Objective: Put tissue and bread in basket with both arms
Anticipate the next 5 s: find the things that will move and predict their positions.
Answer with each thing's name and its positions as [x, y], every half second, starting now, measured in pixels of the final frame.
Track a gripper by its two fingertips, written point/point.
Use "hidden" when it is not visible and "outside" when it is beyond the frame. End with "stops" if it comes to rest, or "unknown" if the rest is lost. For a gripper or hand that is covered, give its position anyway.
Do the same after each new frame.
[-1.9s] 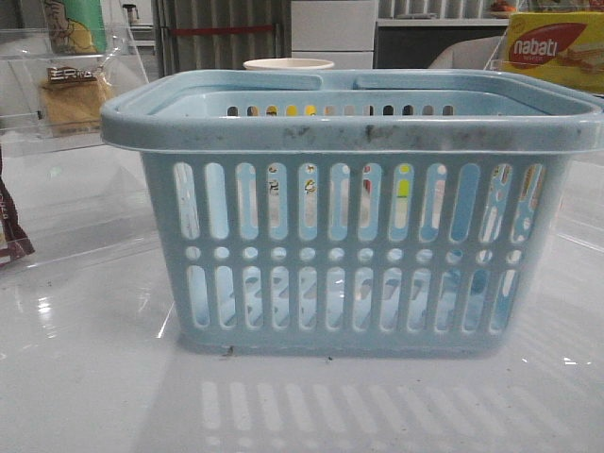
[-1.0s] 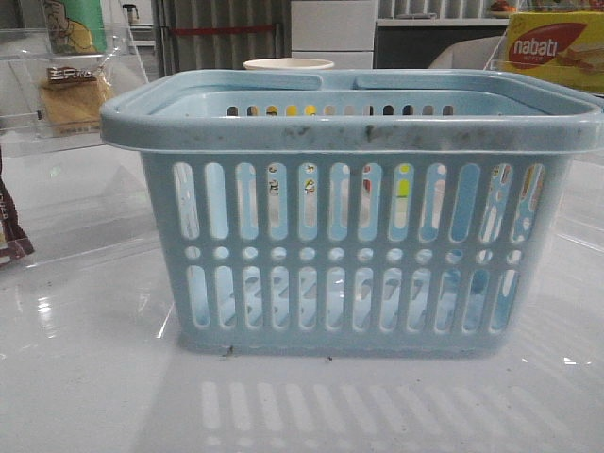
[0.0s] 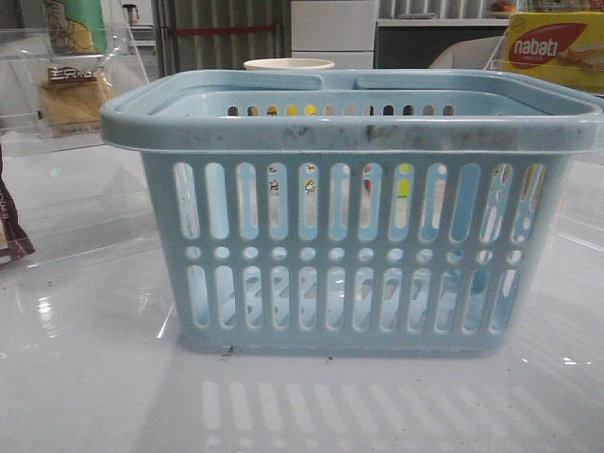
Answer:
black tissue pack: hidden hidden hidden hidden hidden hidden hidden hidden hidden [451, 67] [417, 231]
right gripper: outside outside outside outside outside outside outside outside outside [427, 39]/[486, 44] [383, 87]/[448, 76]

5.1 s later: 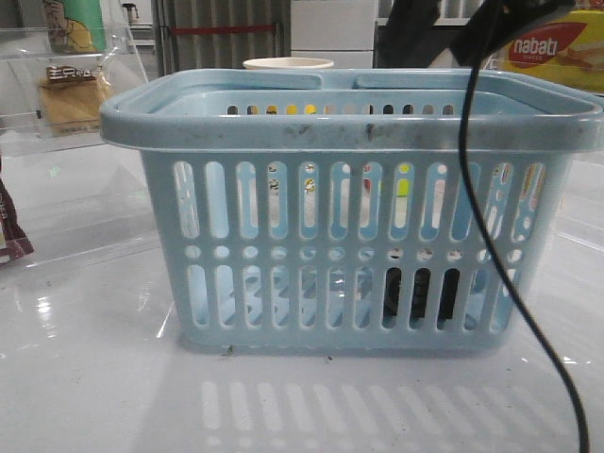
bread in clear wrapper: [75, 98] [75, 98] [75, 98] [75, 98] [75, 98] [75, 98] [75, 96] [80, 87] [102, 33] [226, 1] [332, 67]
left gripper: outside outside outside outside outside [62, 57]/[4, 53] [67, 75]/[29, 86] [61, 65]/[40, 74] outside outside outside

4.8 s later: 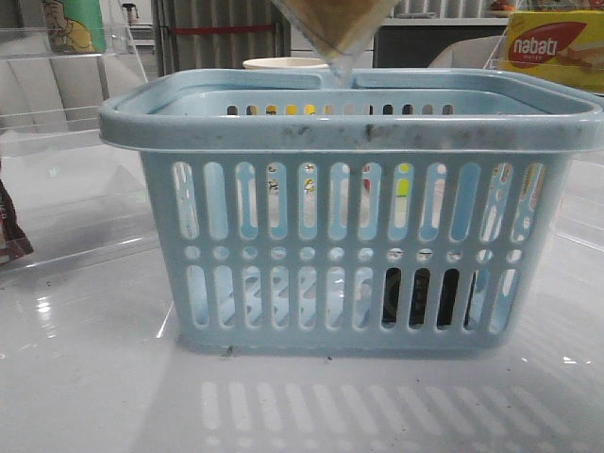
bread in clear wrapper: [338, 11] [321, 169] [245, 237] stops

